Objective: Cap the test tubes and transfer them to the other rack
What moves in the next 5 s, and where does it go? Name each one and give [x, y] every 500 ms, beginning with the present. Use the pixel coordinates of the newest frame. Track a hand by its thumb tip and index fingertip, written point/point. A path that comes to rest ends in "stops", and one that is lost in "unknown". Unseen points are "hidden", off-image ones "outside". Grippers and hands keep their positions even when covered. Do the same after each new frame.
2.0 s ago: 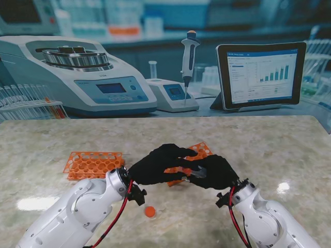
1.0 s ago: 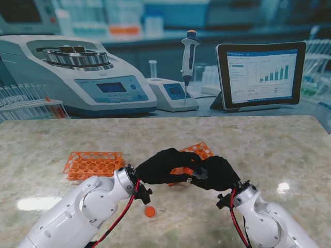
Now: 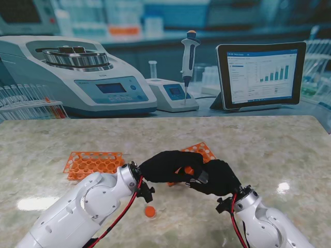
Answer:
clear test tube with orange cap: [198, 175] [196, 173] [194, 171] [193, 170] [192, 169] [193, 171] [194, 171] [194, 172] stops
left robot hand: [192, 178]/[198, 176] [191, 175]/[195, 175] [189, 172]/[192, 174] [188, 170]/[191, 172] [188, 169]/[190, 171] [189, 173]/[193, 174] [190, 175]/[198, 175] [190, 176]/[196, 177] [189, 178]/[195, 179] [188, 178]/[193, 180] [186, 176]/[190, 177]
right robot hand: [186, 183]/[191, 168] [184, 184]/[190, 167] [180, 184]/[188, 165] [179, 183]/[187, 163] [178, 181]/[186, 163] [180, 177]/[187, 164] [182, 177]/[188, 164] [182, 178]/[188, 165] [182, 179]/[188, 167] [182, 181]/[188, 167] [177, 182]/[187, 166]

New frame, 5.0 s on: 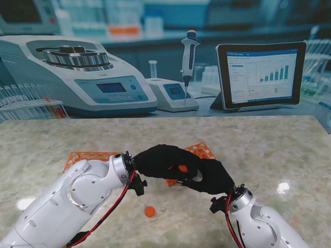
clear test tube with orange cap: [191, 174] [187, 172] [180, 169] [172, 169] [161, 167] [149, 165] [137, 162] [130, 161] [123, 160] [116, 159] [107, 158]
left robot hand: [186, 176]/[190, 177] [184, 173]/[188, 173] [178, 171]/[182, 170] [170, 171]/[174, 170] [160, 169]/[164, 168] [148, 167]/[153, 166] [137, 166]/[142, 164] [130, 165]/[135, 162] [123, 163]/[128, 161] [116, 162]/[121, 159] [107, 159]/[112, 156]
right robot hand: [177, 182]/[187, 166] [176, 183]/[186, 162] [176, 185]/[182, 161] [177, 185]/[177, 160] [175, 182]/[173, 159] [173, 178]/[169, 158] [171, 174]/[164, 157] [166, 167]/[161, 153] [162, 160]/[157, 148] [159, 154]/[155, 145] [163, 155]/[159, 145]

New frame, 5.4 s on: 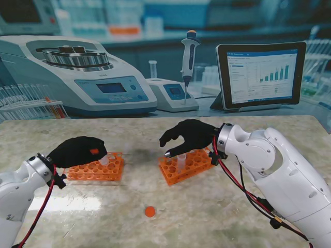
clear test tube with orange cap: [100, 157] [93, 155] [88, 154] [86, 152] [84, 150] [82, 148] [82, 151] [81, 157] stops
left robot hand: [99, 157]/[104, 153] [93, 155]/[99, 151] [88, 154]/[93, 150] [86, 151]/[91, 147] [85, 148]/[90, 144] [84, 146]/[88, 141] [83, 149]/[88, 145] [83, 155]/[89, 150] [85, 157]/[92, 153] [87, 155]/[93, 151] [88, 153]/[94, 147]
right robot hand: [165, 155]/[161, 145] [168, 156]/[165, 146] [171, 156]/[167, 148] [171, 157]/[168, 148] [171, 157]/[168, 148] [171, 158]/[168, 149] [171, 158]/[168, 149] [171, 158]/[168, 150] stops

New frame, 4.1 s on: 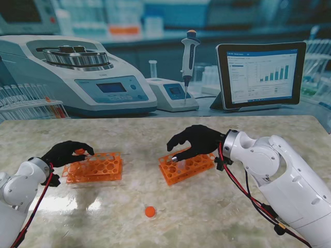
left robot hand: [86, 157]/[93, 154] [87, 155]/[94, 150] [88, 152]/[94, 146] [97, 148]/[103, 140] [119, 149]/[125, 139] [137, 154]/[143, 143] [145, 157]/[150, 146] [150, 158]/[154, 147] [153, 158]/[156, 148] stops
right robot hand: [172, 159]/[169, 150] [173, 159]/[170, 151] [174, 159]/[171, 151] [179, 160]/[175, 150] [188, 166]/[184, 154] [194, 168]/[191, 155] [198, 169]/[195, 153] [195, 164]/[195, 148] [195, 161]/[195, 146] [191, 159]/[192, 144] [188, 161]/[189, 145]

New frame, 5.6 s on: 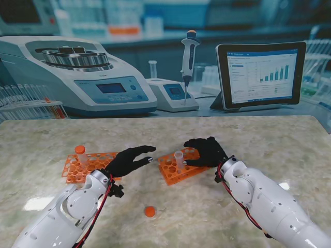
clear uncapped test tube: [179, 161] [180, 161] [180, 161] [180, 161] [180, 161] [181, 163] [181, 162] [181, 159] [181, 158] [183, 156] [186, 158]
right robot hand: [184, 162]/[184, 145] [183, 165]/[183, 147] [181, 167]/[181, 148] [178, 169]/[179, 149] [176, 171]/[176, 152] [176, 172]/[173, 158] [174, 168]/[173, 160] [174, 166]/[173, 158] [174, 164]/[173, 156] [174, 162]/[172, 153] [175, 164]/[176, 156]

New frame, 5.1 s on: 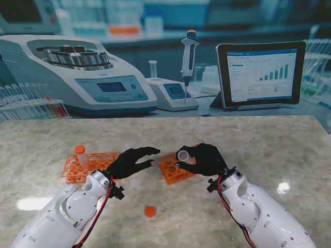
clear uncapped test tube: [187, 158] [188, 159] [185, 161] [185, 164] [186, 167] [186, 172] [187, 176] [189, 177] stops
left robot hand: [155, 162]/[160, 151] [157, 163]/[162, 152] [157, 164]/[162, 153] [158, 165]/[163, 154] [158, 167]/[163, 155] [157, 172]/[162, 162] [155, 188]/[160, 177] [154, 200]/[161, 188] [154, 209]/[162, 196] [154, 217]/[162, 204] [149, 223]/[160, 210]
right robot hand: [175, 164]/[176, 157] [174, 166]/[177, 160] [173, 166]/[177, 158] [174, 173]/[179, 159] [176, 177]/[181, 161] [177, 179]/[181, 166] [177, 183]/[182, 169] [179, 183]/[183, 169] stops

